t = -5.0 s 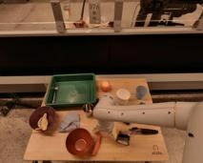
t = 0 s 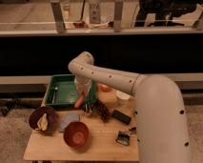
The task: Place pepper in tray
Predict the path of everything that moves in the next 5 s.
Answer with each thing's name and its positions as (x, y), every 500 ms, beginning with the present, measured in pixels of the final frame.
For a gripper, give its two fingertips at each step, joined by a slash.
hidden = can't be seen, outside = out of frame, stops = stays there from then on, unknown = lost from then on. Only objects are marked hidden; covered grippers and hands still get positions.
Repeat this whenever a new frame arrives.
red chili pepper: (80, 101) (80, 99) (79, 98) (79, 97) (78, 96) (78, 95) (77, 93) (77, 92) (77, 91) (76, 90) (76, 89)
robot's right gripper: (85, 93)/(83, 93) (83, 90)/(82, 90) (82, 89)/(81, 88) (81, 87)/(80, 87) (81, 87)/(79, 87) (80, 86)/(79, 86) (80, 85)/(78, 85) (80, 84)/(78, 84) (80, 83)/(77, 83) (81, 83)/(75, 82) (81, 82)/(76, 81)

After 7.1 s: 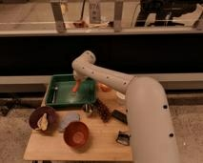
red chili pepper: (76, 86) (76, 88) (84, 90) stops
robot's right gripper: (84, 79)/(74, 77) (88, 79)/(70, 76) stops

